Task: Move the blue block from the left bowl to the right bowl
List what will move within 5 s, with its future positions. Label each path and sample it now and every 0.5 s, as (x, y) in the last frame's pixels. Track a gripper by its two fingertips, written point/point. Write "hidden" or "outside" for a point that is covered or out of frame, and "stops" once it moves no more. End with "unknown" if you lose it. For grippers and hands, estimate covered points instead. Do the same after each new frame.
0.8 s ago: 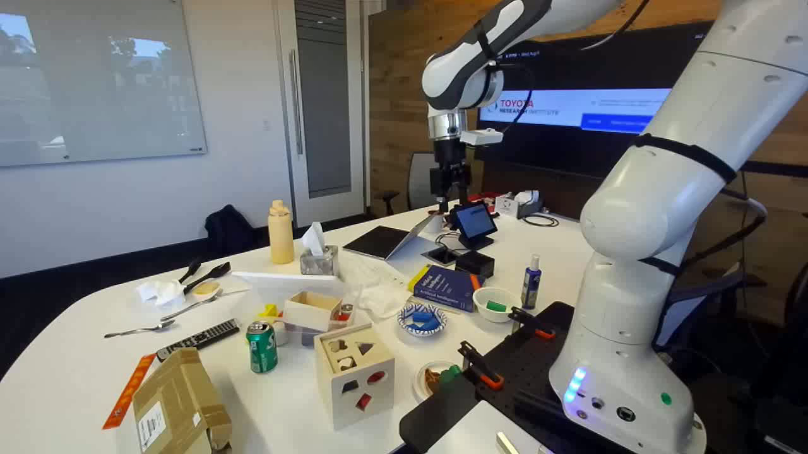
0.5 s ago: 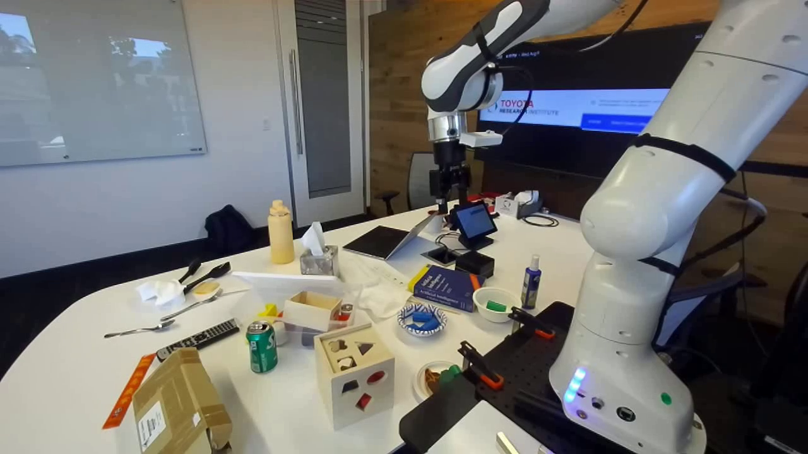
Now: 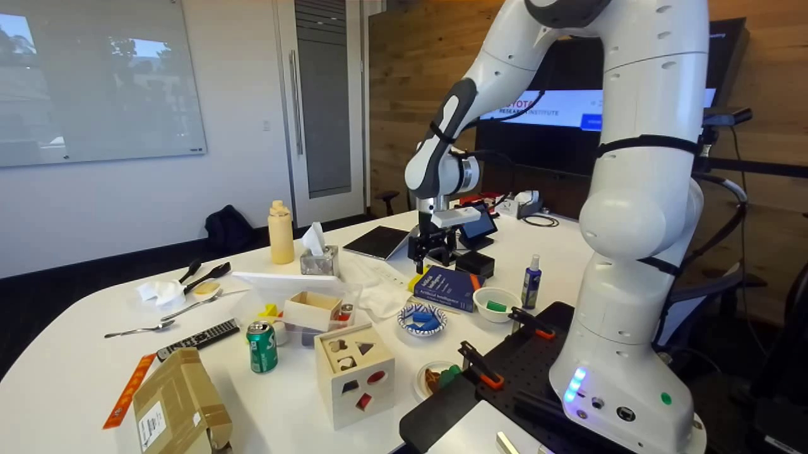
blue block: (429, 323) (429, 323) (429, 323) (429, 323) (425, 323) (424, 324) (427, 325) (429, 325) (430, 325) (432, 316) (454, 289)
gripper: (444, 264)/(421, 272) (443, 299)/(418, 306) (445, 316)/(420, 322) (444, 321)/(418, 328) (441, 319)/(416, 325) (435, 325)/(422, 328) (430, 327)/(428, 327) (442, 333)/(426, 338) (438, 335)/(428, 338) (440, 320)/(429, 323) (462, 296)/(452, 298)

